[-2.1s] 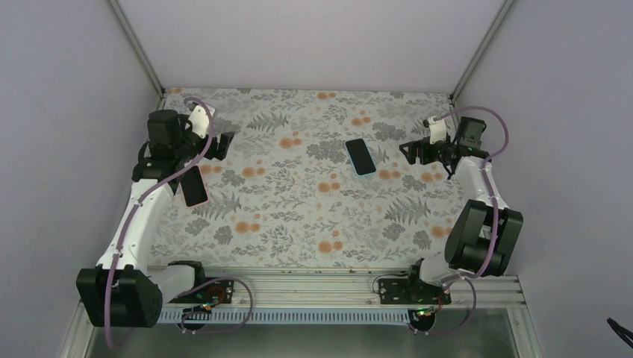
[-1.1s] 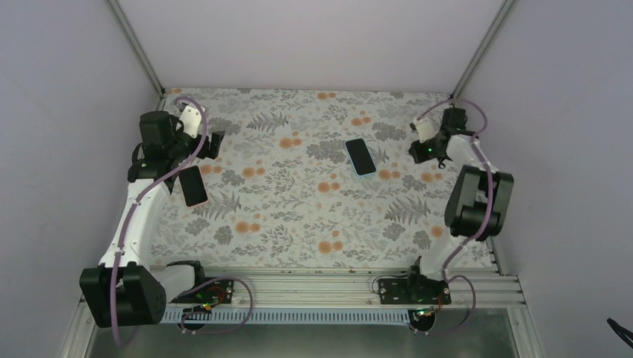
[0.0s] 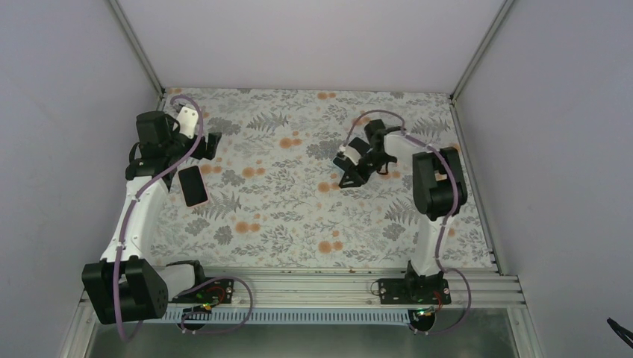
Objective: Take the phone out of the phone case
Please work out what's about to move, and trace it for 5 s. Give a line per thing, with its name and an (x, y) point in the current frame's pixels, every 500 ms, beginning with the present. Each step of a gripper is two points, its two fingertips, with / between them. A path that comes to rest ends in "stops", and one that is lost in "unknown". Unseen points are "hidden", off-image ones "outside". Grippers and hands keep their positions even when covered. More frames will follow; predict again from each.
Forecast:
black phone: (353, 154) (350, 157) (350, 157) (350, 157) (350, 157) (349, 159) (339, 166) (317, 163) (301, 140) (292, 120) (287, 118)
light blue phone case: (353, 155) (350, 158) (350, 158) (350, 158) (350, 158) (349, 160) (339, 167) (316, 164) (300, 141) (292, 120) (287, 119)
robot's left gripper: (189, 123)/(220, 134) (189, 123)/(219, 135) (181, 124)/(212, 135) (177, 127)/(208, 136) (181, 127)/(211, 138) (185, 129)/(215, 141) (185, 128)/(215, 141) (200, 83)/(226, 98) (238, 93)/(259, 101) (257, 104)/(276, 110) (268, 108)/(284, 111)
robot's right gripper: (341, 186)/(345, 181) (360, 166)/(358, 139) (371, 161)/(356, 139) (367, 158)/(348, 140) (368, 155)/(348, 140) (364, 161)/(347, 147) (353, 173)/(339, 157) (324, 174)/(317, 154) (305, 154)/(304, 132) (296, 132)/(297, 109) (290, 130)/(292, 107)

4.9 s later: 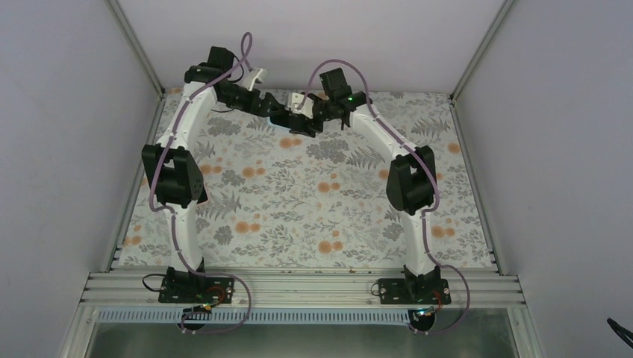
black phone: (288, 119) (283, 114) (288, 117) (280, 124) (282, 131) (286, 139) (291, 155) stops
light blue phone case: (288, 120) (283, 114) (288, 117) (281, 123) (283, 130) (287, 138) (292, 154) stops
robot's left gripper: (267, 108)/(284, 112) (274, 111)/(276, 111) (278, 111)/(279, 112) (268, 119)/(269, 122) (273, 128)/(274, 132) (275, 133)/(275, 137) (278, 147)/(278, 151) stops
robot's right gripper: (290, 131)/(292, 108) (288, 127)/(290, 104) (300, 132)/(299, 106) (315, 156)/(315, 135) (316, 149)/(317, 124) (313, 141)/(313, 118) (330, 121)/(335, 96) (340, 149)/(346, 124) (329, 159)/(331, 136) (327, 162)/(328, 141) (326, 163)/(327, 143)

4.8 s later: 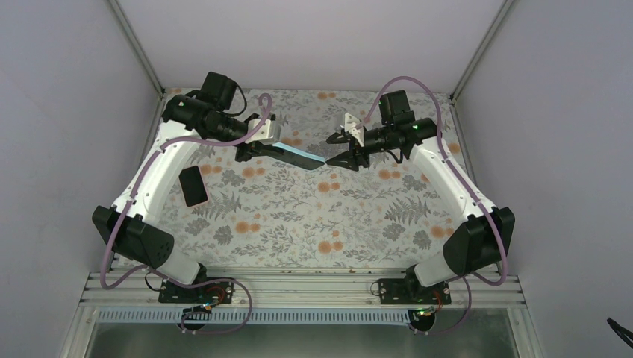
black phone: (295, 156) (293, 155) (292, 151) (290, 151) (287, 137) (308, 82) (311, 47) (306, 42) (303, 40) (309, 37) (305, 46)
light blue phone case: (296, 155) (294, 154) (293, 150) (291, 150) (288, 136) (309, 82) (312, 47) (307, 42) (305, 40) (311, 37) (320, 45)
robot's left gripper: (283, 149)/(282, 153) (283, 149)/(282, 153) (281, 146)/(281, 150) (284, 148)/(284, 152) (288, 127)/(288, 144) (276, 80)/(287, 121) (310, 65)/(328, 94) (305, 53)/(326, 79) (306, 61)/(315, 71) (298, 61)/(308, 66) (303, 58)/(307, 59)
robot's right gripper: (327, 162)/(328, 142) (325, 162)/(326, 144) (322, 153)/(325, 136) (296, 159)/(297, 140) (285, 152)/(285, 151) (330, 92)/(331, 91) (316, 54)/(318, 54) (313, 57)/(315, 56) stops

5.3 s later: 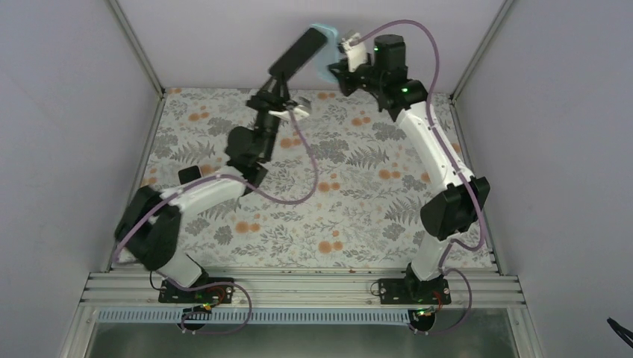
black phone: (298, 54) (270, 114) (300, 167) (322, 188) stops
light blue phone case: (325, 52) (389, 118) (401, 153) (412, 168) stops
phone in pink case: (193, 186) (193, 186) (193, 186) (193, 186) (193, 186) (193, 186) (197, 186) (232, 186) (281, 194) (287, 197) (287, 198)
robot's left gripper: (280, 70)/(283, 72) (268, 129)/(269, 131) (297, 175)/(296, 176) (325, 190)/(313, 216) (273, 111)/(284, 145) (172, 161)/(173, 161) (179, 189)/(180, 189) (224, 182)/(224, 182) (270, 198)/(270, 198) (245, 165)/(253, 178) (182, 140)/(208, 160)
robot's right gripper: (332, 67)/(334, 66) (394, 133)/(395, 132) (410, 174)/(412, 174) (414, 184)/(438, 176) (392, 154)/(417, 135) (341, 173)/(359, 153) (342, 186)/(359, 166) (342, 185)/(358, 165) (343, 187)/(359, 167) (326, 192)/(331, 169) (305, 221)/(305, 220)

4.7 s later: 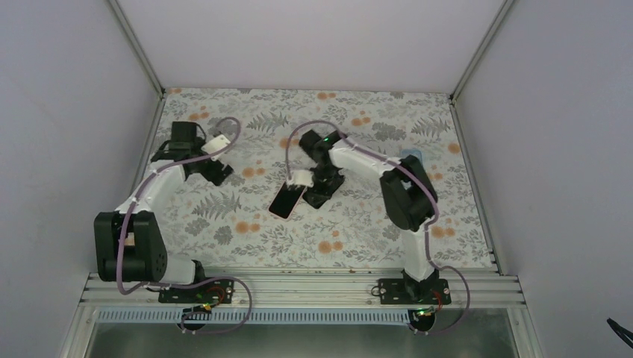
phone in pink case: (287, 198) (287, 198) (283, 189) (282, 188) (281, 187) (281, 187) (281, 187) (279, 188) (278, 177) (269, 162) (261, 166)
robot's left gripper: (212, 150)/(232, 171) (178, 140)/(205, 158) (173, 139)/(201, 156) (173, 141)/(202, 157) (175, 142)/(203, 158) (176, 144)/(204, 160) (177, 148)/(205, 163) (176, 150)/(204, 165) (212, 152)/(231, 166) (245, 162)/(255, 168) (252, 157)/(254, 159)
robot's right gripper: (313, 204)/(313, 200) (300, 222)/(300, 221) (263, 205)/(263, 204) (271, 197)/(270, 172) (285, 196)/(288, 171) (292, 195)/(296, 172) (292, 201)/(297, 179) (290, 202)/(292, 184) (291, 196)/(294, 176) (277, 176)/(281, 153) (273, 179)/(276, 156)

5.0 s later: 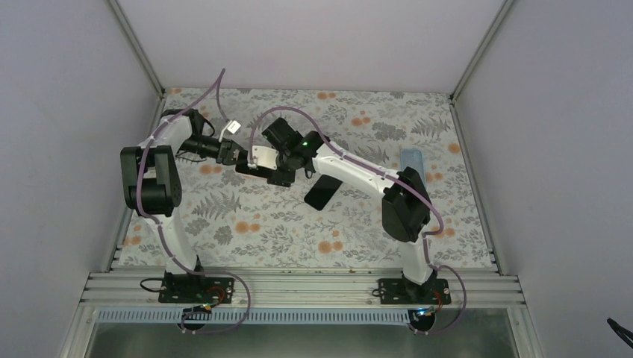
phone in pink case: (260, 166) (264, 177) (274, 171) (283, 176) (286, 178) (288, 182) (286, 198) (287, 196) (287, 194) (280, 185) (276, 179)
robot's left gripper: (252, 157)/(254, 159) (257, 163)/(257, 164) (269, 161)/(269, 163) (281, 167)/(281, 170) (286, 166)/(285, 170) (284, 183)/(283, 187) (283, 190)/(282, 194) (285, 188)/(284, 191) (285, 187)/(284, 190) (281, 181)/(281, 184) (274, 177)/(274, 180)
robot's right gripper: (273, 179)/(276, 156) (276, 185)/(278, 154) (309, 183)/(302, 155) (306, 191)/(297, 166) (314, 182)/(305, 158) (328, 168)/(325, 144) (328, 185)/(323, 159) (320, 211)/(313, 184) (318, 208)/(311, 183) (312, 192)/(312, 167) (295, 191)/(294, 166)

